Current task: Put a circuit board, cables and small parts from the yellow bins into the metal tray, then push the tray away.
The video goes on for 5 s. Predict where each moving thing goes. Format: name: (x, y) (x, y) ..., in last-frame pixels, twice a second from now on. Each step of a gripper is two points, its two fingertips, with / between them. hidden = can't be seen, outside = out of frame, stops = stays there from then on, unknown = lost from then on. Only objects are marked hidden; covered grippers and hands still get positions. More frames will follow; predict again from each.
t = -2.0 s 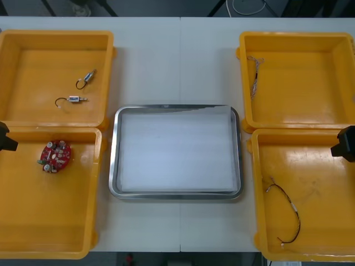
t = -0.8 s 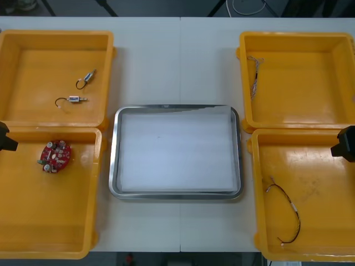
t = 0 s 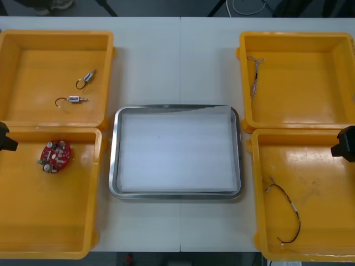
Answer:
robot's left gripper: (16, 147)/outside (16, 147)/outside (16, 147)/outside (16, 147)/outside (16, 152)/outside (25, 152)/(6, 151) (44, 164)/(26, 163) (55, 166)/(39, 165) (61, 169)/(45, 169) (63, 169)/(47, 170) (58, 171)/(51, 171)
robot's right gripper: (332, 154)/(354, 154) (332, 154)/(354, 154) (332, 154)/(354, 154) (332, 154)/(354, 154) (336, 155)/outside (320, 182)/(342, 184) (306, 187)/(327, 189) (290, 199)/(309, 200) (284, 205)/(302, 206) (284, 209)/(302, 210) (288, 212)/(297, 212)

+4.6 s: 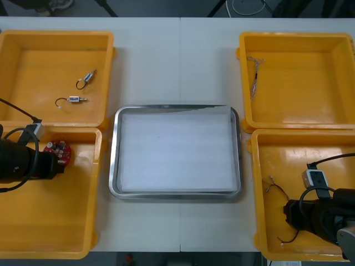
round red circuit board: (55, 156) (49, 154) (43, 151) (42, 146) (100, 137) (140, 149) (147, 159) (147, 162) stops
black and red cable: (288, 212) (293, 210) (299, 207) (323, 198) (332, 172) (331, 168) (330, 162) (324, 156) (318, 151) (262, 141) (232, 149)
robot's left gripper: (63, 170)/(47, 171) (58, 171)/(51, 171) (43, 168)/(35, 168) (36, 164)/(27, 164) (94, 156)/(85, 155) (136, 166)/(127, 165) (145, 175)/(137, 174) (150, 178)/(132, 176) (144, 176)/(125, 173) (118, 127)/(97, 129) (84, 96)/(65, 103)
robot's right gripper: (284, 210)/(302, 210) (291, 212)/(294, 212) (301, 211)/(302, 211) (332, 198)/(332, 198) (342, 171)/(342, 171) (338, 167)/(338, 167) (337, 158)/(338, 158) (338, 158)/(338, 158) (325, 149)/(326, 148) (270, 137)/(270, 137) (223, 137)/(223, 137)

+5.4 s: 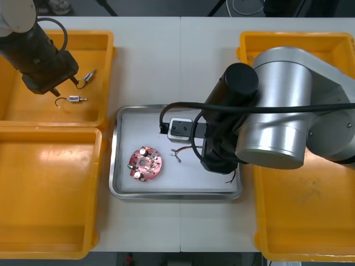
black and red cable: (209, 156) (204, 169) (202, 172) (203, 169) stops
small silver solenoid with hooked wire: (73, 100) (73, 100) (73, 100) (73, 99) (76, 98) (75, 96) (74, 94) (87, 101) (117, 121) (134, 135) (140, 136)
robot's left gripper: (76, 84)/(61, 94) (75, 85)/(62, 96) (81, 94)/(68, 104) (83, 93)/(70, 103) (80, 96)/(76, 99) (80, 97)/(76, 100) (64, 86)/(58, 88) (91, 92)/(84, 93) (126, 118)/(120, 118) (143, 132)/(137, 132) (146, 134)/(138, 133)
robot's right gripper: (210, 149)/(210, 149) (204, 166)/(204, 166) (202, 169)/(203, 160) (203, 171)/(205, 153) (211, 142)/(217, 123) (227, 91)/(240, 74) (273, 72)/(292, 60) (292, 85)/(313, 80) (288, 84)/(308, 86) (271, 79)/(288, 84) (260, 75)/(275, 81)

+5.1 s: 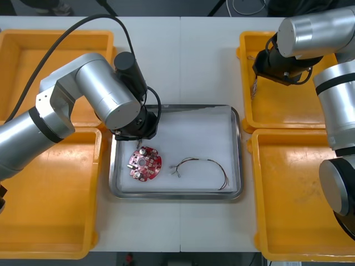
thin white wire bundle: (255, 76) (255, 76) (255, 76) (255, 76) (255, 76) (255, 76) (256, 77) (261, 84) (268, 86) (275, 81) (260, 73)
small silver solenoid with looped wire: hidden hidden hidden (88, 79) (88, 79) (88, 79) (88, 79) (88, 79) (88, 79) (84, 79) (81, 78)
robot's left gripper: (149, 134)/(135, 133) (146, 137)/(128, 134) (132, 103)/(112, 103) (85, 77)/(64, 78) (63, 74)/(42, 76) (74, 67)/(56, 70) (92, 78)/(76, 81) (99, 78)/(84, 82) (97, 77)/(82, 81) (92, 80)/(87, 81) (90, 81)/(85, 82)
robot's right gripper: (258, 74)/(274, 80) (255, 75)/(270, 80) (252, 80)/(266, 86) (252, 79)/(266, 85) (253, 78)/(268, 84) (253, 78)/(268, 84) (254, 79)/(268, 85) (261, 85)/(261, 85) (272, 86)/(272, 86) (281, 75)/(282, 75) (266, 65)/(267, 65)

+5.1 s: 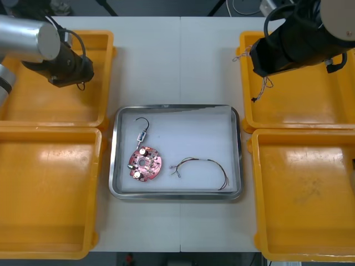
thin white wire bundle: (257, 72) (218, 100) (193, 122) (195, 133) (199, 132) (202, 131) stops
small silver solenoid with looped wire: (80, 78) (65, 68) (58, 72) (57, 77) (58, 77) (62, 77) (73, 81) (90, 89) (125, 111) (161, 134) (164, 135)
robot's left gripper: (88, 80)/(83, 81) (74, 71)/(68, 72) (68, 75)/(61, 75) (69, 78)/(63, 78) (71, 78)/(64, 78) (72, 78)/(65, 78) (75, 79)/(68, 79) (104, 93)/(97, 94) (150, 125)/(144, 125) (168, 134)/(163, 134) (174, 135)/(157, 134)
robot's right gripper: (261, 68)/(261, 68) (222, 94)/(222, 94) (191, 116)/(191, 116) (192, 131)/(193, 131) (205, 130)/(205, 127) (209, 142)/(211, 124) (217, 126)/(225, 106) (236, 118)/(254, 105) (285, 115)/(306, 112) (335, 134)/outside (339, 149)/outside

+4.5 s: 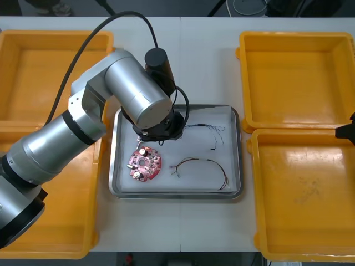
robot's left gripper: (168, 134)/(163, 134) (174, 135)/(157, 134) (168, 127)/(149, 125) (127, 99)/(107, 95) (71, 102)/(50, 103) (29, 123)/(8, 123) (16, 151)/outside (16, 148)/outside stops
robot's right gripper: (335, 134)/outside (339, 149)/outside (337, 161)/outside (327, 163)/(350, 165) (282, 152)/(301, 146) (237, 173)/(252, 159) (190, 187)/(196, 167) (180, 200)/(183, 180) (182, 207)/(183, 188) (179, 205)/(180, 187) (178, 194)/(179, 189)

